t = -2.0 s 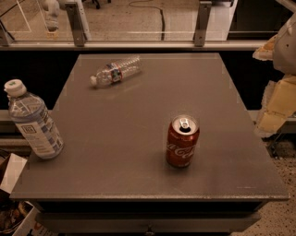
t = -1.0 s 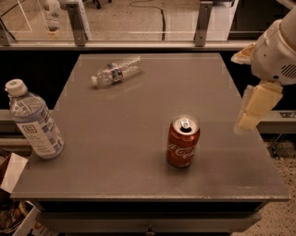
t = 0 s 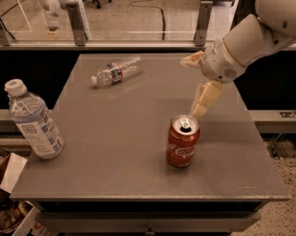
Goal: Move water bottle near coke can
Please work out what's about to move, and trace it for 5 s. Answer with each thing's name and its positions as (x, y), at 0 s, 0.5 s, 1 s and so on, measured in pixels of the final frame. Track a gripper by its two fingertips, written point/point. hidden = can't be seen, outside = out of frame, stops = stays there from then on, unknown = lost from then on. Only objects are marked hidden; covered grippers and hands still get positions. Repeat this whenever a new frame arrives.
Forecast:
small clear water bottle: (117, 72) (117, 72) (117, 72) (117, 72) (117, 72) (117, 72) (117, 72) (117, 72) (120, 71) (123, 70) (126, 70)
robot gripper: (181, 62)/(193, 117) (162, 58)/(172, 111) (152, 58)/(160, 109) (144, 53)/(153, 103) (137, 49)/(145, 96) (130, 45)/(137, 90) (123, 41)/(127, 83) (120, 47)/(123, 83) (121, 51)/(124, 80) (125, 54)/(127, 75) (128, 58)/(131, 71)

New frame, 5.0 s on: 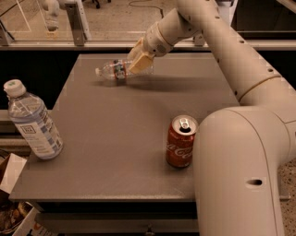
small clear water bottle: (126, 70) (134, 72) (142, 80) (148, 95) (159, 106) (175, 116) (190, 129) (196, 139) (197, 141) (198, 136) (197, 134)
red coke can: (183, 141) (183, 141) (183, 141) (183, 141) (183, 141) (183, 143) (184, 149) (185, 152) (185, 154) stops
robot gripper: (128, 58)/(131, 71) (136, 60)/(139, 75) (144, 67)/(148, 83) (151, 82)/(154, 99) (163, 92)/(166, 111) (179, 102)/(180, 122) (194, 114)/(198, 136) (200, 124)/(202, 148) (200, 127)/(203, 151) (202, 121)/(203, 148) (210, 107)/(206, 159)

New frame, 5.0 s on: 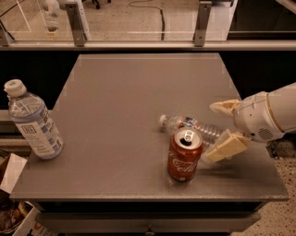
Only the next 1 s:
small clear water bottle: (197, 134) (192, 141) (195, 141)
robot gripper: (210, 107)/(206, 159) (219, 97)/(217, 164) (224, 90)/(221, 156)

